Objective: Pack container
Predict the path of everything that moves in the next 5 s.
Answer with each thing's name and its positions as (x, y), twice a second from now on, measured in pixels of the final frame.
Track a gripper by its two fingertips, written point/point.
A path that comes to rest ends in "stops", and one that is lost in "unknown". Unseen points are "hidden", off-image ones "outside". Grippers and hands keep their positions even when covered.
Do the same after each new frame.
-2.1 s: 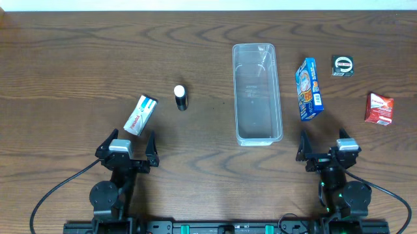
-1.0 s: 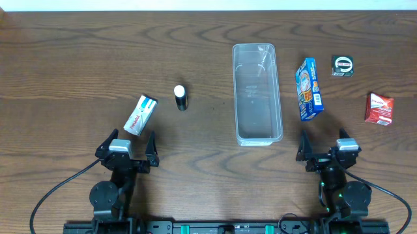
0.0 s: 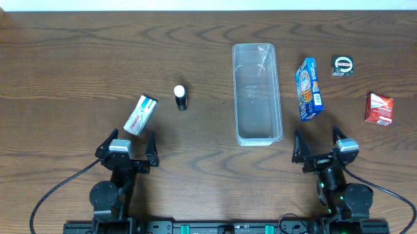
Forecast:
robot's right gripper: (298, 132)/(330, 126) (288, 142)/(320, 121) (320, 88)/(359, 83) (311, 80)/(343, 78) (305, 87)/(333, 83) (303, 85)/(329, 81) (302, 87)/(318, 85) (305, 83)/(315, 82) (318, 53)/(330, 52) (306, 72)/(330, 68) (297, 87)/(312, 83)

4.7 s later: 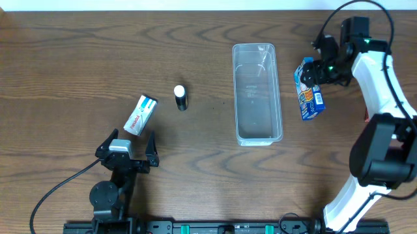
blue Kool Fever box: (310, 88) (309, 89) (311, 75) (308, 63) (282, 61) (259, 70) (249, 79) (245, 83) (246, 83) (250, 83) (256, 85)
robot's right gripper: (302, 80)/(324, 76) (301, 86)/(307, 85) (302, 87)/(305, 87) (303, 57)/(306, 56) (276, 56)/(279, 56) (253, 65)/(256, 66) (244, 68)/(259, 74) (244, 74)/(248, 75) (241, 78)/(241, 78) (246, 79)/(246, 79) (259, 81)/(259, 81)

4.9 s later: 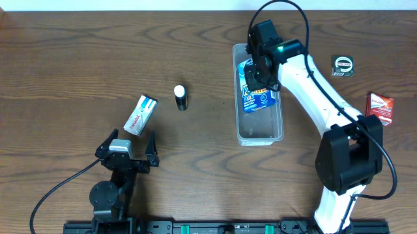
red Panadol box: (379, 109) (379, 109) (379, 109) (379, 109) (379, 109) (379, 109) (379, 109) (378, 104) (375, 85) (339, 67) (268, 55)
robot's right gripper: (258, 82)/(258, 82) (261, 79)/(266, 78) (320, 56)/(356, 58) (366, 89)/(400, 99) (370, 101)/(402, 108) (367, 104)/(399, 108) (365, 112)/(394, 116) (369, 112)/(387, 115) (367, 106)/(382, 110) (330, 53)/(344, 56) (258, 59)/(274, 58)

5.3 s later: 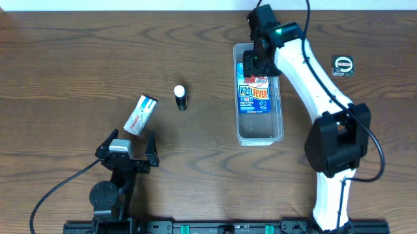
red Panadol box: (256, 69) (256, 74) (256, 79) stops
robot's right gripper: (248, 72)/(264, 72) (246, 82)/(267, 82) (245, 77)/(266, 76) (256, 66)/(258, 66) (255, 77)/(255, 77) (253, 78)/(253, 78) (252, 82)/(252, 82) (248, 69)/(254, 69) (294, 45)/(323, 47) (336, 50)/(367, 52) (330, 59)/(359, 59)

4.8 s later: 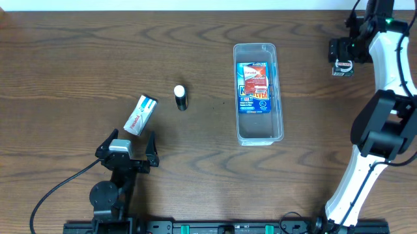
small dark green box with white ring: (343, 66) (343, 66) (343, 66) (343, 66) (341, 63) (338, 56) (334, 49) hidden hidden (257, 73) (256, 73)
robot's right gripper: (330, 57)/(360, 57) (330, 65)/(358, 67) (331, 67)/(355, 69) (332, 67)/(355, 68) (334, 69)/(351, 70) (332, 70)/(349, 72) (322, 49)/(343, 51) (256, 56)/(278, 55) (250, 72)/(270, 71) (247, 75)/(268, 75) (246, 75)/(266, 74)

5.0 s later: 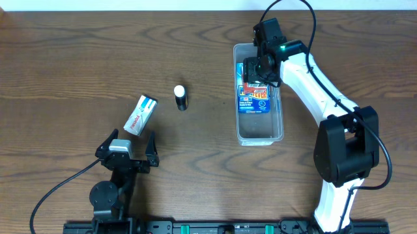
robot's left gripper: (118, 131)/(152, 133) (118, 131)/(152, 133) (118, 131)/(152, 133) (118, 131)/(152, 133) (121, 130)/(154, 134) (122, 132)/(156, 137) (108, 116)/(142, 119) (117, 106)/(148, 109) (124, 110)/(151, 118) (126, 114)/(151, 123) (126, 110)/(151, 119)
robot's right gripper: (246, 75)/(266, 74) (243, 63)/(267, 63) (308, 50)/(342, 56) (364, 59)/(395, 75) stops

